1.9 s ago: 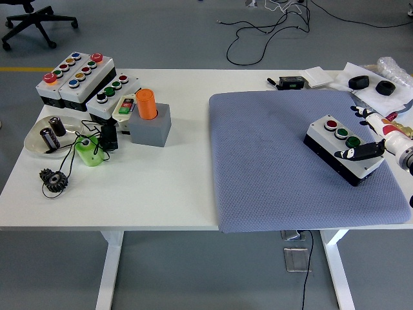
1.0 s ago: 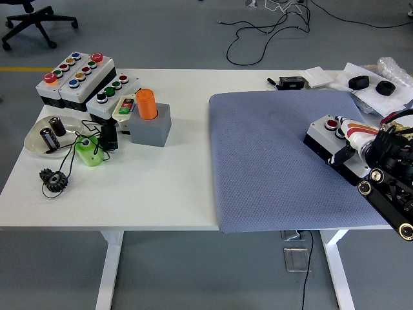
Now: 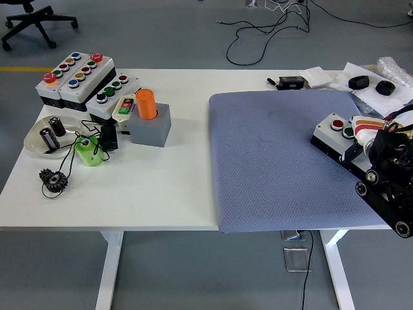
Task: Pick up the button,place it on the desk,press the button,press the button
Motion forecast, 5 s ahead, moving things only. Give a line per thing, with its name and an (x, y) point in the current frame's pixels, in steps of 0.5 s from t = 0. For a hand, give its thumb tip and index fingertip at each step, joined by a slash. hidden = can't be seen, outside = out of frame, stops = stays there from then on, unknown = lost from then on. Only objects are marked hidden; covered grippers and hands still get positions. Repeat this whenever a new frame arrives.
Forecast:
white and black push-button box: (350, 150) (316, 130) (292, 168) (297, 172) stops
five-fingered robot hand: (340, 160)/(350, 121) (313, 148)/(314, 103) (293, 186)/(272, 146) (301, 189)/(275, 151) (299, 191)/(279, 152) (301, 189)/(279, 146) (301, 176)/(280, 129) (300, 158)/(282, 124) (297, 158)/(279, 144) (294, 167)/(278, 156) (293, 172)/(277, 161)

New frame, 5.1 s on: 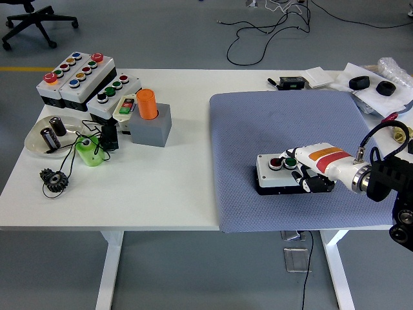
five-fingered robot hand: (292, 173)/(277, 161) (301, 166)/(284, 157) (306, 167)/(290, 157) (308, 172)/(291, 160) (313, 167)/(293, 150) (307, 147)/(301, 103) (319, 112)/(327, 73) (350, 98)/(343, 64) (383, 93)/(369, 65) (407, 100)/(390, 81) (412, 107)/(399, 90)

